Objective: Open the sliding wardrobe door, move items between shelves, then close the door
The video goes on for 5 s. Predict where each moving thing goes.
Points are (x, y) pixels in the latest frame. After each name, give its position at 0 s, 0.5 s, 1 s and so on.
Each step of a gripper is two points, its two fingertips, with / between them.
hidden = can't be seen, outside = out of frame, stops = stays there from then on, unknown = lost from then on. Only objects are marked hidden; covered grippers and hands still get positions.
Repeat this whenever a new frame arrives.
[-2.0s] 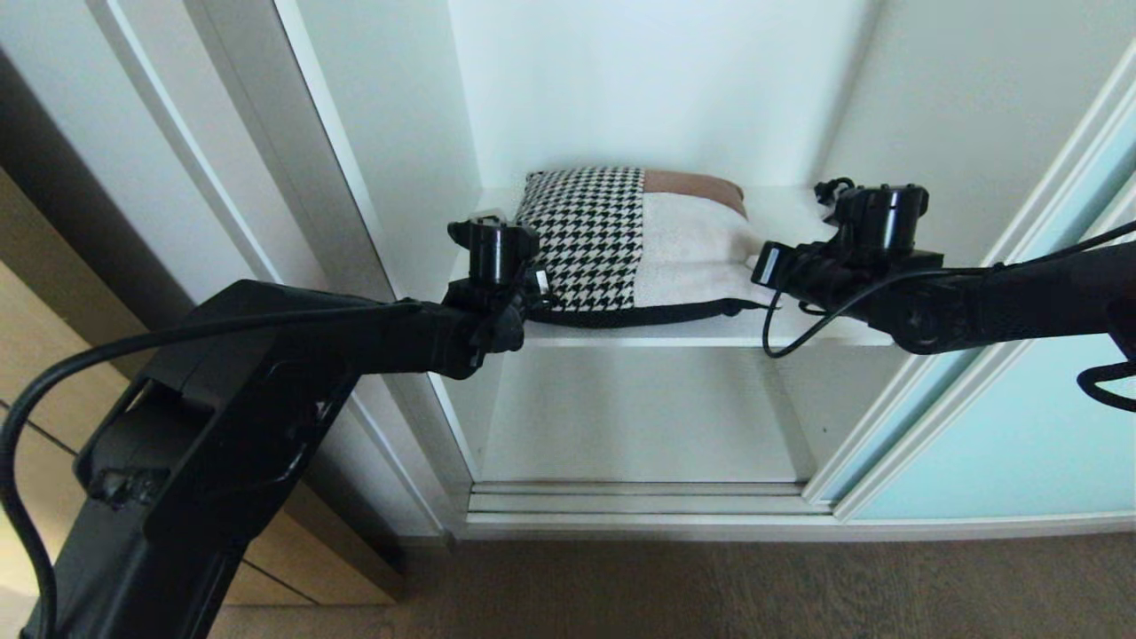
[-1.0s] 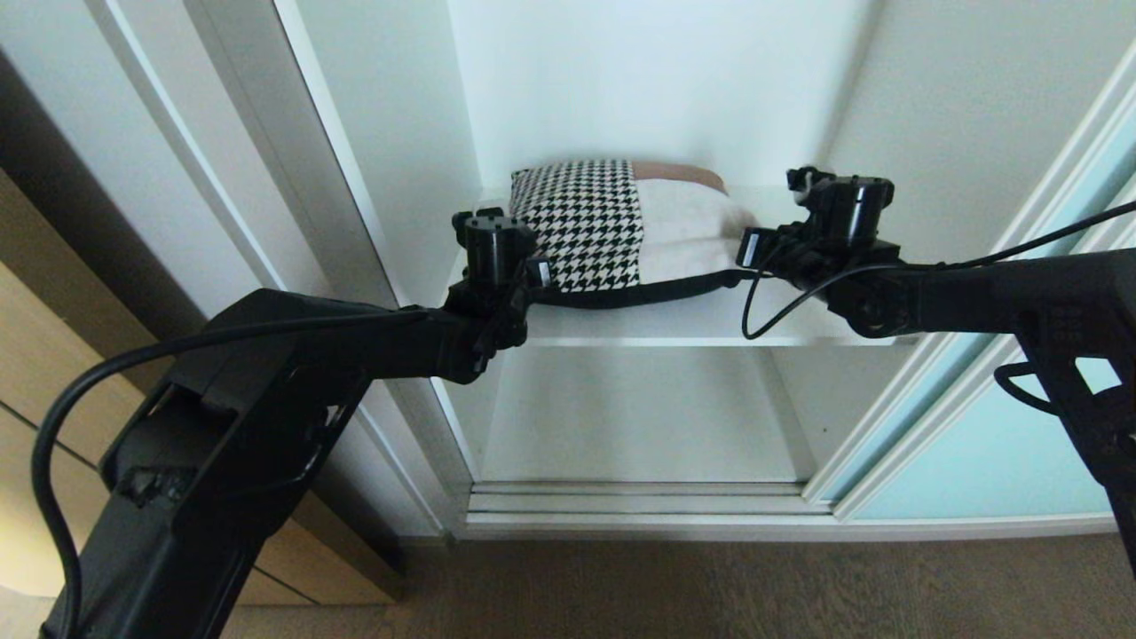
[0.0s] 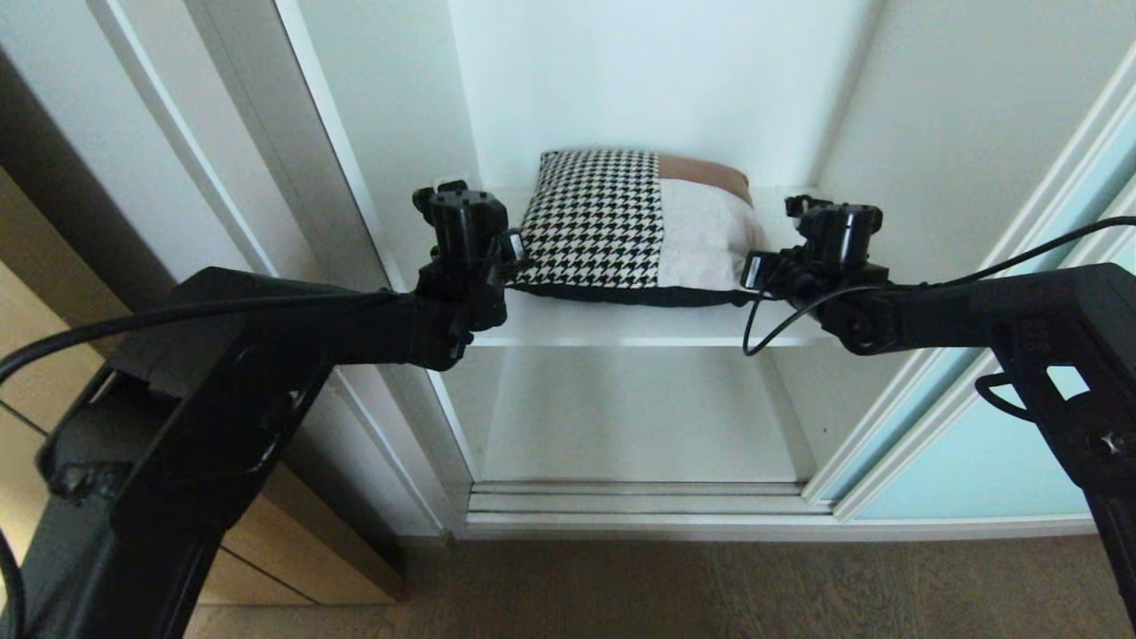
robot's left gripper: (460, 241)/(509, 230) (482, 289)/(547, 279) (469, 292)/(542, 281) (468, 306)/(544, 295) (469, 307)/(547, 296) (468, 325)/(548, 317) (455, 313)/(469, 311) (332, 316)/(334, 316) (130, 392)/(132, 391) outside outside
robot's right gripper: (750, 253)/(752, 254) (756, 244)/(758, 244) (758, 231)/(792, 238) (777, 217)/(833, 231) (806, 216)/(845, 225) (825, 251)/(827, 251) (866, 286)/(868, 287) (994, 400)/(995, 400) outside outside outside

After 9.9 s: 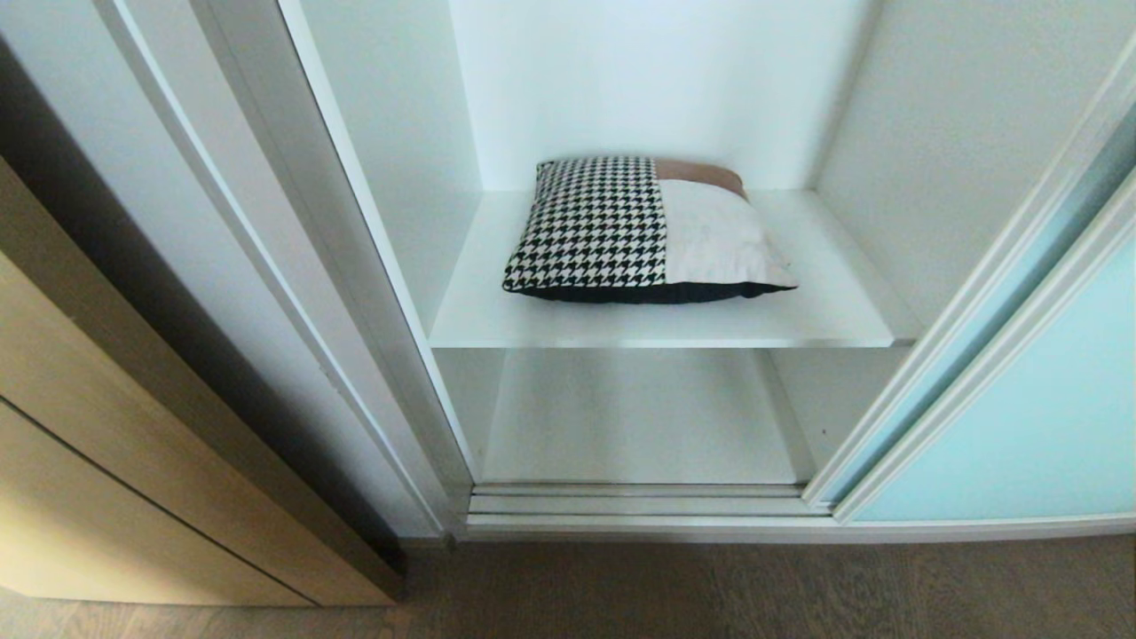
pale blue sliding wardrobe door: (1035, 401) (1035, 401) (1035, 401) (1035, 401) (1035, 401) (1035, 401) (1035, 401) (1033, 397) (1024, 377) (1007, 344) (987, 313)
robot's right gripper: outside outside outside outside outside outside (1126, 244)/(1127, 245) (1097, 242)/(1098, 242) (1062, 243)/(1063, 243) (980, 239)/(981, 239) (875, 252)/(876, 253)

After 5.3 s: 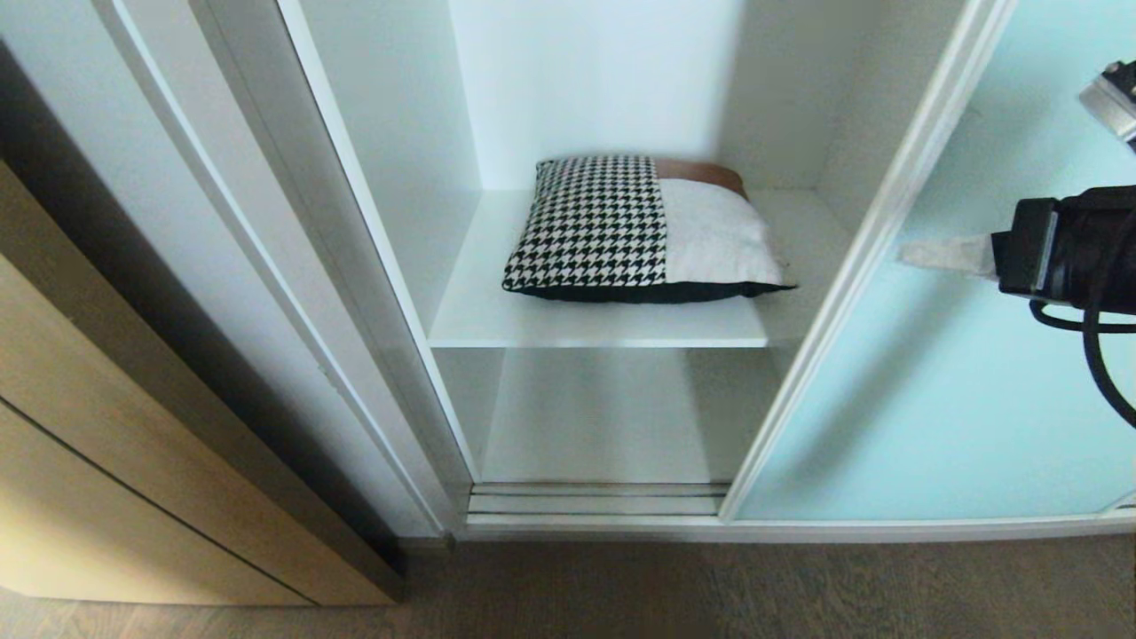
pale blue sliding wardrobe door: (976, 302) (969, 296) (962, 291) (962, 291) (960, 290) stops
robot's right gripper: (900, 240)/(901, 240) (920, 226)/(921, 227) (874, 230)/(875, 230) (857, 227)/(858, 228) (849, 225)/(850, 225) (799, 231)/(800, 231) (753, 228)/(754, 228) (873, 179)/(875, 180) (907, 201)/(909, 202) (869, 215)/(870, 215) (846, 216)/(848, 216)

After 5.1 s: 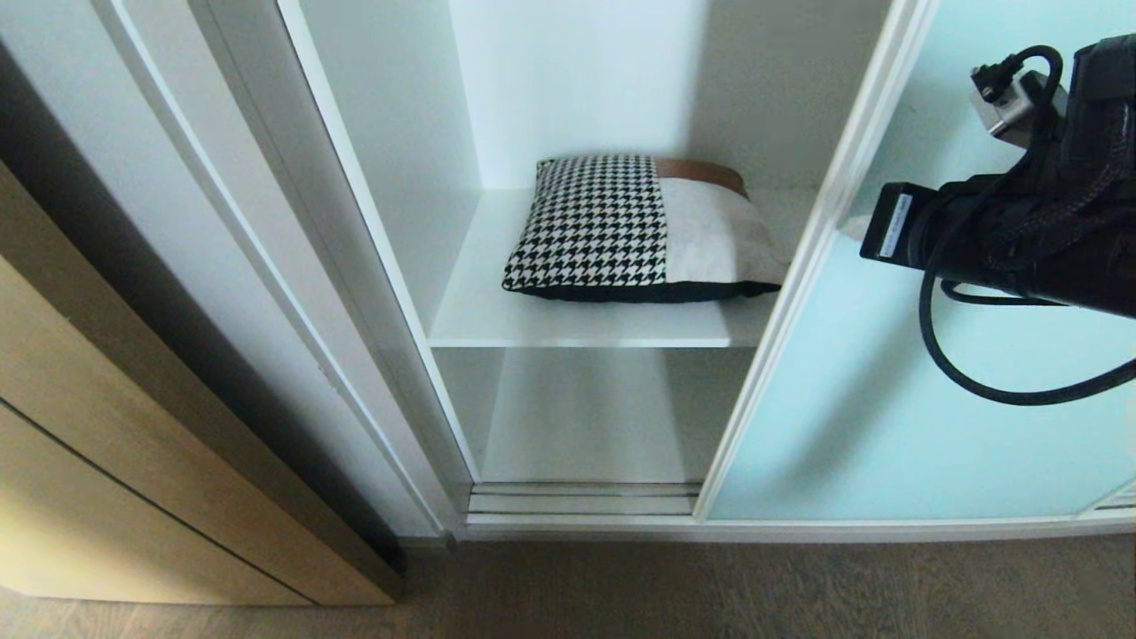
pale blue sliding wardrobe door: (953, 284) (950, 283) (935, 277) (916, 268) (900, 263) (893, 260) stops
robot's right gripper: (844, 215)/(846, 215) (832, 215)/(834, 216) (774, 212)/(776, 213) (708, 226)/(710, 227) (828, 151)/(830, 152) outside outside outside outside stops

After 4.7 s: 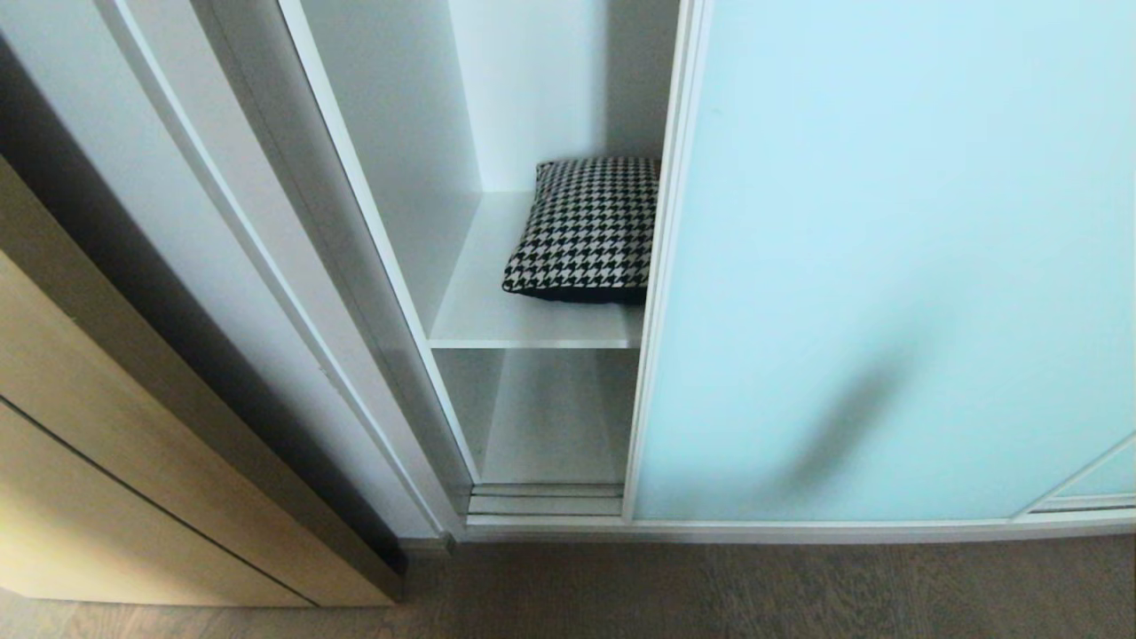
robot's left gripper: outside outside outside outside (109, 15)/(109, 14) (435, 131)/(436, 131) (578, 231)/(580, 231) (628, 196)/(630, 196) (678, 216)/(680, 216) (710, 230)/(712, 230) (706, 235)/(708, 235)

